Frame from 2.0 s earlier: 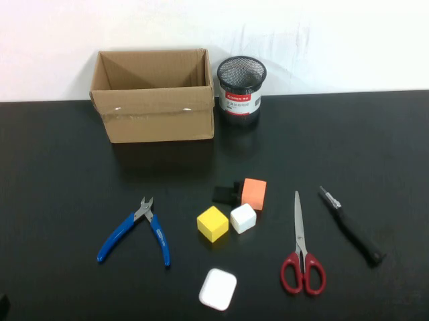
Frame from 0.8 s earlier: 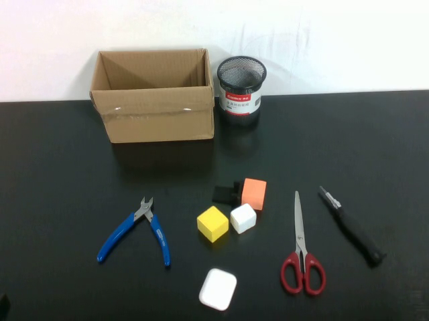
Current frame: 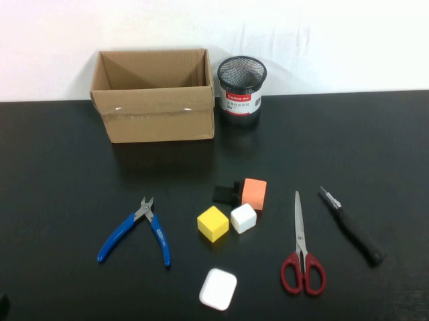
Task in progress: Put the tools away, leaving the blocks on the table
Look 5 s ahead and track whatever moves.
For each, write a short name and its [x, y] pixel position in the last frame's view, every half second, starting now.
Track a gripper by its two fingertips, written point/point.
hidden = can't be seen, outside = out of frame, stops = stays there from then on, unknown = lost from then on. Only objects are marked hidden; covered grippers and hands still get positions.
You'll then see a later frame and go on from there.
black-handled screwdriver: [353, 227] [353, 227] [353, 227] [353, 227] [353, 227] [353, 227] [338, 161] [304, 30] [254, 42] [240, 68] [234, 86]
robot's right gripper: outside outside outside outside [362, 200]/[383, 191] [340, 219]/[358, 211] [333, 151]/[333, 151] outside outside outside [398, 75]/[423, 60]

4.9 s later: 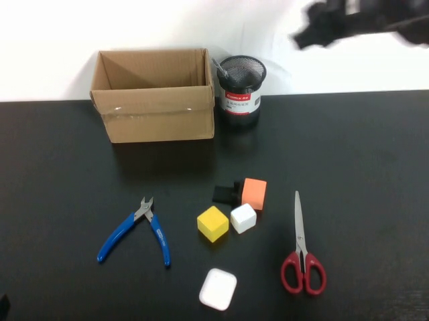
red-handled scissors: [302, 252] [302, 252] [302, 252] [302, 252] [302, 252] [302, 252] [285, 141] [252, 96] [206, 94] [161, 93] [144, 94]
robot's right gripper: [357, 24]/[381, 10] outside outside [374, 257]/[397, 258] [303, 234]/[325, 236] [296, 246]/[311, 245] [290, 119]/[291, 119] outside outside outside outside

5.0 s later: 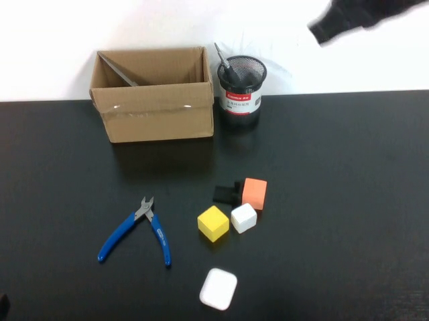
robot's left gripper: outside outside outside outside outside outside outside outside outside outside [0, 134]/[0, 134]
robot's right gripper: outside [381, 81]/[381, 80] [397, 15]/[397, 15] outside outside outside stops

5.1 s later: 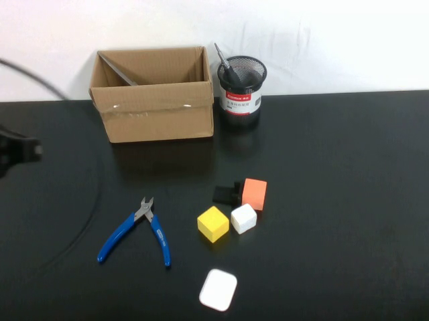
blue-handled pliers: [137, 231] [137, 231] [137, 231] [138, 231] [141, 200] [155, 66] [168, 22] [173, 75] [176, 96] stops
robot's left gripper: [22, 140]/[22, 140] [112, 200]/[119, 203] [123, 198]/[136, 208] [134, 216]/[148, 225] [136, 206]/[140, 209] [144, 24]/[151, 27] [163, 3]/[169, 6] outside outside outside outside

